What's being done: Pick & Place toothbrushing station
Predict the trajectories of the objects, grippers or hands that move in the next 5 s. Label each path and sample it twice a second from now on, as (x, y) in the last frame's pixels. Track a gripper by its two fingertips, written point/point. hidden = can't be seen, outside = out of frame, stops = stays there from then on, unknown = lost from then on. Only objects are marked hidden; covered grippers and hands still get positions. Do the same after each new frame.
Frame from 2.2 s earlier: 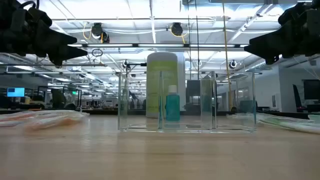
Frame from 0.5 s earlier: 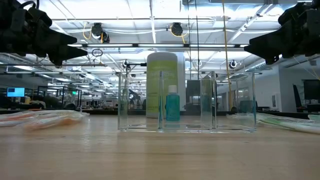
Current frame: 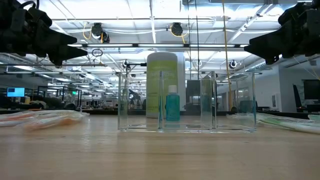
robot's right gripper: (250, 51)/(246, 55) (250, 51)/(246, 55) (250, 51)/(246, 55) (250, 41)/(245, 46) (255, 21)/(248, 34) outside outside outside outside outside outside

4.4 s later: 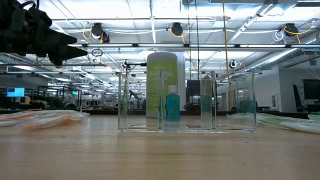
clear acrylic organizer: (187, 102) (187, 102) (187, 102) (187, 102) (187, 102) (187, 102) (187, 102) (187, 102) (187, 102) (189, 102) (194, 102)
blue mouthwash bottle: hidden hidden hidden hidden hidden hidden (234, 2) (198, 7) (181, 57) (192, 79) (195, 91)
robot's right gripper: outside outside outside outside outside outside outside outside (192, 40)/(187, 43) (199, 59)/(194, 61) (201, 69)/(194, 70)

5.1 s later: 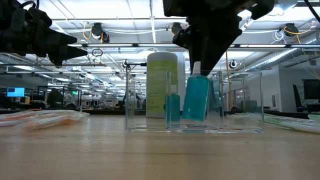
blue mouthwash bottle: (196, 93) (190, 96) stops
robot's left gripper: (83, 50)/(76, 41) (83, 50)/(76, 41) (83, 50)/(76, 41) (83, 50)/(76, 41) (83, 50)/(76, 41) (83, 50)/(76, 41) (83, 35)/(76, 22) (87, 44)/(81, 30) (83, 8)/outside outside outside
robot's right gripper: (203, 73)/(197, 74) (207, 79)/(197, 80) (208, 43)/(195, 51) outside (236, 7)/(230, 16) (237, 28)/(234, 33) (236, 38)/(234, 45) (235, 40)/(232, 45) (234, 37)/(232, 42) (233, 31)/(233, 37) (235, 25)/(234, 30)

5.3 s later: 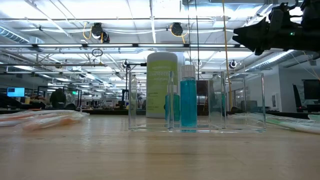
blue mouthwash bottle: (189, 97) (189, 97) (189, 97) (189, 97) (189, 97) (189, 97) (189, 97) (189, 97) (190, 96) (201, 96) (204, 94)
blue mouthwash bottle: hidden hidden hidden hidden hidden (120, 26) (136, 30) (156, 34) (172, 48) (174, 55) (185, 76)
robot's left gripper: outside outside outside outside outside (102, 1)/(102, 1) (148, 26)/(148, 26) (163, 17)/(163, 17) (168, 30)/(168, 30) (168, 36)/(168, 36) (172, 56)/(172, 56)
robot's right gripper: (235, 26)/(234, 32) (234, 27)/(234, 33) (235, 27)/(234, 33) (235, 27)/(234, 33) (235, 27)/(234, 33) (235, 24)/(234, 31) (236, 24)/(233, 31) (220, 33)/(218, 39) (213, 37)/(211, 43) stops

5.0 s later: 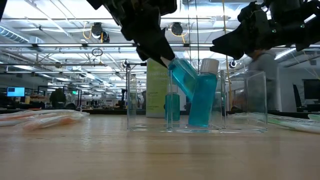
blue mouthwash bottle: (204, 94) (201, 95) (197, 96) stops
blue mouthwash bottle: (185, 76) (190, 84) (196, 92) (199, 96) stops
blue mouthwash bottle: (173, 104) (173, 104) (173, 104) (173, 104) (173, 104) (173, 104) (173, 104) (173, 104) (167, 108) (159, 112) (153, 116)
robot's left gripper: (172, 56)/(172, 56) (184, 46)/(183, 37) (168, 21)/(166, 13) (164, 57)/(164, 52) (136, 23)/(135, 16) (119, 14)/(118, 8) (119, 20)/(118, 15) stops
robot's right gripper: (213, 38)/(211, 44) (213, 39)/(211, 44) (213, 40)/(211, 46) (212, 45)/(211, 50) (193, 79)/(194, 80) (172, 95)/(174, 96) (168, 83)/(170, 85) (172, 83)/(173, 85) (172, 84)/(173, 84) stops

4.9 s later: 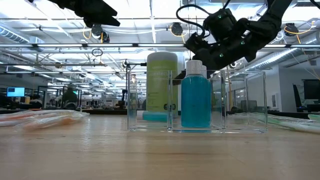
blue mouthwash bottle: (154, 116) (151, 116) (151, 116) (151, 116) (157, 105) (158, 55) (166, 36) (169, 21) (172, 6) (173, 1) (173, 1)
robot's left gripper: (118, 20)/(118, 15) (118, 20)/(118, 15) (118, 21)/(117, 16) (118, 21)/(117, 16) (120, 23)/(120, 16) (133, 32)/(131, 29) (151, 23)/(148, 24) (158, 14)/(157, 12) outside outside outside
robot's right gripper: (173, 79)/(173, 79) (163, 87)/(164, 89) (160, 114)/(161, 112) (162, 118)/(162, 117) (160, 99)/(161, 98) (166, 50)/(164, 55) (170, 33)/(168, 39) (169, 8)/(165, 17) outside outside outside

